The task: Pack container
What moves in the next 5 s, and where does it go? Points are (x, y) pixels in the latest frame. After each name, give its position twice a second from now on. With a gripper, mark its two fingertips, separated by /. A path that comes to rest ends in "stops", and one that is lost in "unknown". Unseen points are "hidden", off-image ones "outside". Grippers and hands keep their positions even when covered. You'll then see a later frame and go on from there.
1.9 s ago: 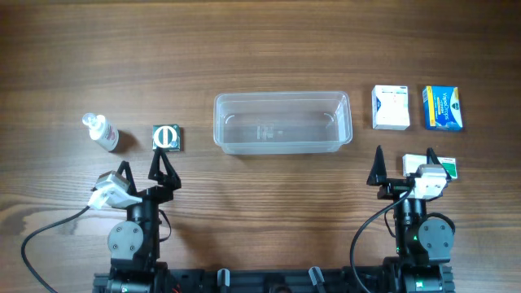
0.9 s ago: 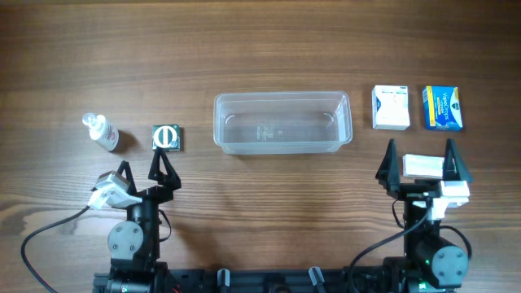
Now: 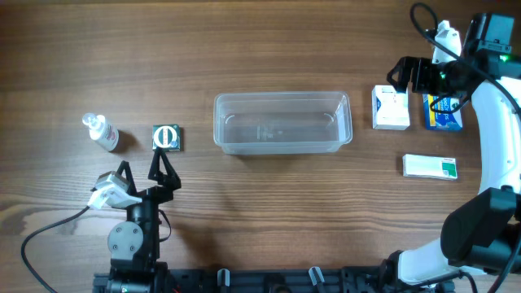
white medicine box: (391, 107) (391, 107) (391, 107) (391, 107) (397, 96) (339, 98) (322, 110) (319, 114) (316, 118) (314, 122) (313, 124)
robot's right gripper: (389, 77)/(426, 81) (388, 99)/(426, 100) (377, 108)/(413, 106) (369, 111)/(404, 108) (380, 106)/(403, 105) (319, 93)/(345, 93) (306, 110)/(334, 110) (304, 113)/(332, 112) (300, 119)/(327, 118) (298, 120)/(328, 117) (426, 76)/(472, 86)

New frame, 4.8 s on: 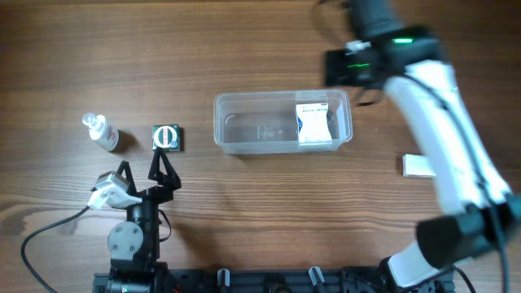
blue and yellow VapoDrops box: hidden (443, 108) (443, 108) (438, 102) (433, 95) (396, 94) (327, 101) (325, 107) (324, 112) (324, 112) (316, 120)
robot's right gripper: (337, 72)/(381, 75) (448, 96)/(491, 104) (426, 104)/(464, 107) (423, 108)/(460, 111) (426, 112)/(452, 116) (376, 81)/(406, 82) (312, 111)/(343, 112) (308, 106)/(338, 108) (307, 115)/(337, 115) (306, 115)/(338, 114) (306, 110)/(342, 110)

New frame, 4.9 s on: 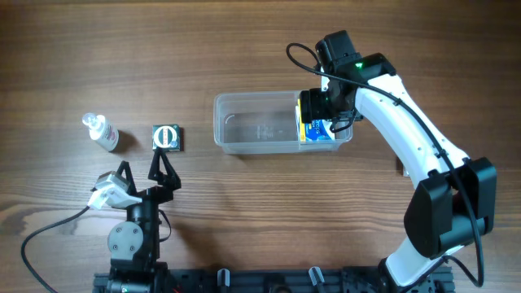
slim white and green box: (430, 167) (430, 167) (430, 167) (430, 167) (430, 167) (430, 167) (430, 167) (429, 164) (418, 125) (375, 68) (273, 125)
robot's right gripper: (305, 116)/(339, 114) (374, 90)/(418, 103) (440, 102)/(455, 141) (435, 134)/(441, 170) (439, 137)/(441, 172) (440, 144)/(443, 179) (430, 153)/(433, 186) (427, 155)/(429, 176) (428, 127)/(433, 145) (349, 52)/(363, 63) (274, 93)/(295, 96)

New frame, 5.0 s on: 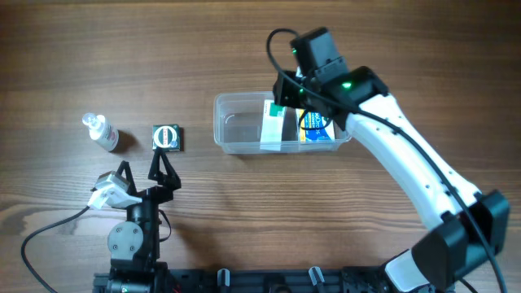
robot's left gripper: (126, 161)/(159, 148) (126, 161)/(159, 148) (126, 161)/(159, 148) (126, 161)/(159, 148) (115, 150)/(149, 142) (102, 122)/(152, 110) (125, 133)/(165, 122) (143, 138)/(180, 131) (146, 140)/(182, 137) (146, 138)/(183, 136) (150, 137)/(186, 136)
robot's right gripper: (275, 91)/(296, 94) (272, 84)/(300, 88) (397, 46)/(430, 74) (460, 58)/(480, 96) stops

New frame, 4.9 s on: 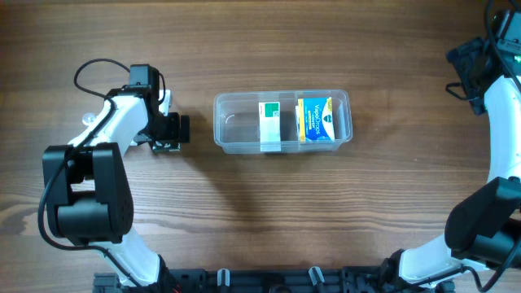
small dark green box with white circle: (166, 138) (166, 138) (166, 138) (163, 117) (161, 97) (247, 105) (241, 138) stops
robot's left gripper: (150, 138)/(186, 138) (150, 136)/(186, 135) (150, 137)/(186, 136) (155, 139)/(180, 139) (150, 116)/(173, 116) (229, 79)/(255, 82) (231, 85)/(260, 87) (143, 78)/(189, 74) (88, 110)/(118, 76) (60, 99)/(108, 100) (79, 121)/(119, 122)

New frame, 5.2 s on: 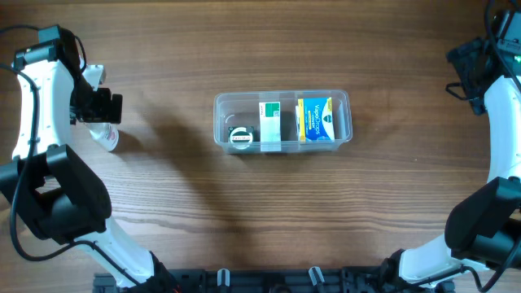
small white bottle: (101, 132) (101, 132) (101, 132) (101, 132) (101, 132) (113, 119) (192, 89) (234, 97) (237, 105) (239, 116) (243, 125)
robot's left gripper: (79, 121)/(119, 122) (82, 123)/(122, 124) (80, 127)/(116, 126) (88, 130)/(114, 129) (94, 127)/(108, 127) (105, 121)/(114, 121) (179, 80)/(190, 82) (237, 93)/(246, 98) (232, 104)/(241, 110) (230, 95)/(243, 108) (231, 88)/(245, 103)

